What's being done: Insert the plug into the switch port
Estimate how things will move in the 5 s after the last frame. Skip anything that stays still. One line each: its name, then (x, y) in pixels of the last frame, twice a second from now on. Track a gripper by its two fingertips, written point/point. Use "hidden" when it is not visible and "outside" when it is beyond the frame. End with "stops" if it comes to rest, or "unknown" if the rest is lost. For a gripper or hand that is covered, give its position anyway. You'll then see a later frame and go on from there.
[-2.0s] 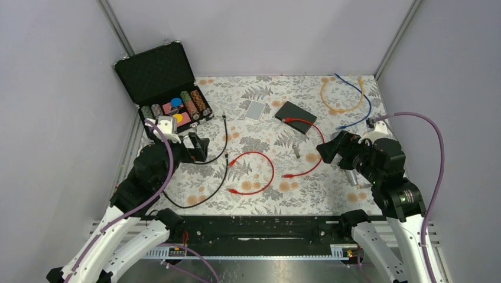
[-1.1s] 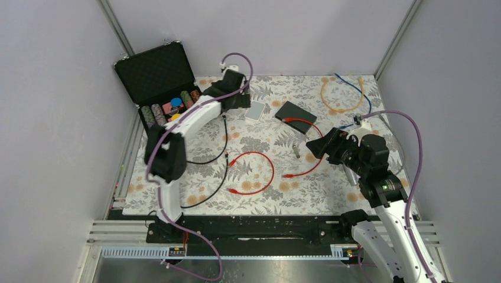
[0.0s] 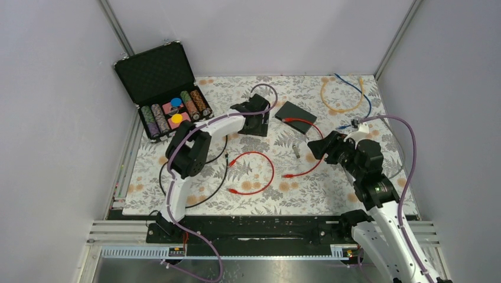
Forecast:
small white network switch: hidden hidden (248, 136) (245, 138) (242, 144) (242, 151) (242, 147) (243, 138) (243, 131) (245, 134) (234, 130)
robot's left gripper: (247, 133)/(261, 135) (231, 147)/(247, 149) (231, 143)/(248, 146) (230, 142)/(245, 144) (231, 151)/(247, 154) (233, 154)/(248, 158) (230, 155)/(249, 158) (235, 149)/(247, 150) (243, 150)/(249, 148) (244, 145)/(246, 142) (234, 139)/(235, 137)
robot's right gripper: (309, 143)/(320, 144) (303, 149)/(314, 153) (301, 151)/(312, 155) (297, 150)/(306, 155) (263, 144)/(272, 150) (244, 143)/(255, 149) (247, 148)/(248, 148) (251, 132)/(252, 133) (251, 130)/(251, 131) (252, 132)/(252, 133) (251, 138)/(253, 142)

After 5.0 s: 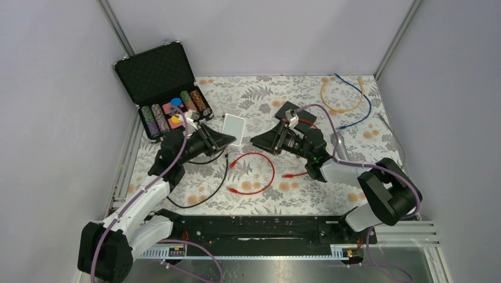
small white network switch: (233, 130) (207, 133) (192, 139) (195, 148) (197, 148) (197, 149) (198, 150) (200, 151) (200, 150) (201, 150) (206, 149)
short red network cable: (252, 173) (252, 173) (252, 173) (252, 173) (252, 173) (252, 173) (253, 173) (257, 176) (260, 175) (259, 177) (264, 179)
robot's left gripper: (233, 139)/(234, 137) (196, 137)/(199, 134) (195, 151)/(198, 148) (198, 156)/(201, 153) (199, 156)/(202, 154) (200, 158)/(202, 155) (200, 158)/(203, 156) (201, 159)/(204, 156) (201, 158)/(204, 156) (201, 158)/(204, 156) (205, 157)/(207, 155)
robot's right gripper: (251, 139)/(253, 142) (242, 164)/(249, 159) (235, 199)/(239, 190) (230, 198)/(235, 188) (231, 188)/(237, 182) (233, 190)/(239, 184) (232, 191)/(234, 189) (241, 189)/(241, 189) (243, 189)/(245, 187) (238, 189)/(240, 187) (240, 190)/(240, 190)

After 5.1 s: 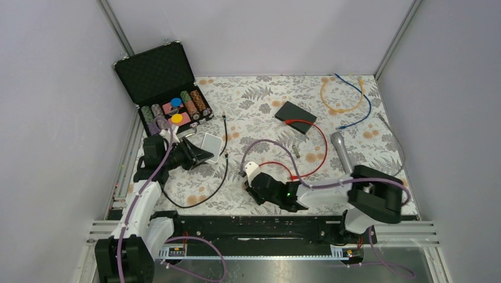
small white network switch: (211, 148) (216, 150) (226, 155) (226, 154) (226, 154) (227, 156) (227, 157) (228, 158) (229, 159) (231, 163) (236, 172)
short red network cable: (268, 181) (278, 164) (267, 161) (264, 164) (263, 167) (262, 169) (263, 169) (262, 169) (262, 168) (264, 167) (267, 177)
robot's left gripper: (210, 157)/(212, 154) (217, 157)/(217, 154) (225, 163)/(226, 160) (225, 161)/(226, 158) (226, 162)/(227, 158) (227, 164)/(228, 161) (227, 166)/(228, 162) (227, 165)/(229, 162) (231, 168)/(233, 165) (233, 170)/(235, 167) (234, 177)/(236, 175)
robot's right gripper: (251, 191)/(251, 191) (256, 171)/(256, 171) (243, 167)/(243, 167) (239, 167)/(239, 167) (240, 166)/(240, 166) (240, 170)/(240, 170) (241, 169)/(241, 169) (238, 170)/(238, 170) (241, 172)/(241, 172) stops

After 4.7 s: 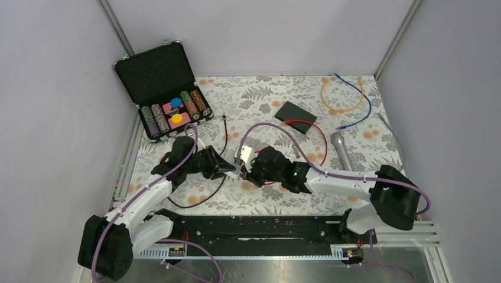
small white network switch: (232, 164) (240, 179) (237, 163) (237, 154) (238, 151) (240, 151) stops
short red network cable: (265, 167) (270, 186) (265, 173) (268, 165) (271, 163) (273, 164) (275, 165) (277, 166) (280, 166) (280, 167) (276, 171)
robot's left gripper: (233, 172)/(236, 169) (238, 185)/(241, 183) (232, 168)/(234, 166) (235, 161)/(236, 160) (236, 160)/(237, 158) (236, 160)/(237, 159) (236, 160)/(237, 159) (238, 162)/(239, 160) (245, 164)/(246, 162) (246, 159)/(247, 156) (243, 158)/(243, 156)
robot's right gripper: (243, 175)/(243, 175) (225, 154)/(225, 154) (247, 154)/(255, 140) (248, 171)/(252, 168) (245, 166)/(246, 165) (244, 166)/(245, 166) (245, 168)/(245, 168) (246, 169)/(246, 169) (250, 171)/(250, 171) (249, 167)/(249, 167) (246, 167)/(246, 167)

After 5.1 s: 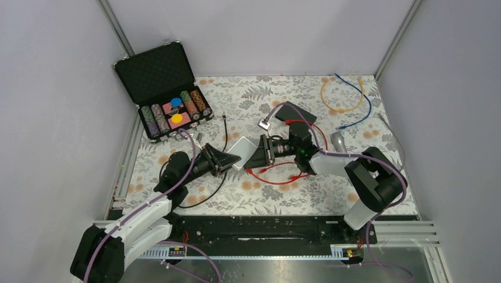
short red network cable: (275, 173) (272, 177) (269, 182) (268, 183) (268, 182) (268, 182) (268, 181) (268, 181) (267, 179) stops

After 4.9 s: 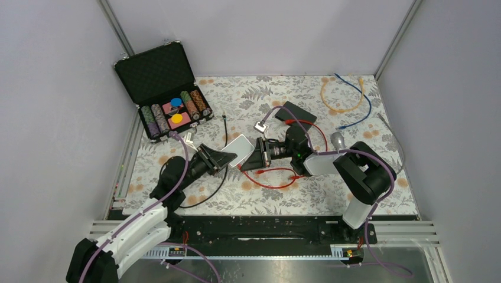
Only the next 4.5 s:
small white network switch: (238, 151) (237, 151) (235, 150) (222, 143) (189, 134) (160, 136) (157, 136) (168, 138) (204, 142) (200, 148)
short red network cable: (268, 177) (267, 176) (263, 174) (247, 165) (213, 152) (181, 154) (181, 154) (194, 156) (230, 158) (231, 161)
long black network cable: (196, 164) (196, 164) (196, 164) (196, 164) (196, 164) (196, 164) (196, 164) (206, 166) (246, 171) (247, 172)
robot's left gripper: (236, 158)/(238, 157) (237, 160)/(238, 158) (230, 155)/(231, 153) (222, 149)/(225, 147) (187, 144)/(192, 143) (157, 146)/(162, 143) (158, 147)/(163, 144) (163, 147)/(168, 144) (210, 150)/(214, 149) (211, 154)/(214, 151)
robot's right gripper: (240, 167)/(240, 167) (241, 167)/(241, 167) (242, 155)/(243, 155) (275, 136)/(282, 137) (299, 144)/(308, 145) (246, 159)/(255, 159) (228, 152)/(238, 152) (232, 160)/(234, 160) (275, 141)/(275, 141) (261, 153)/(262, 153)

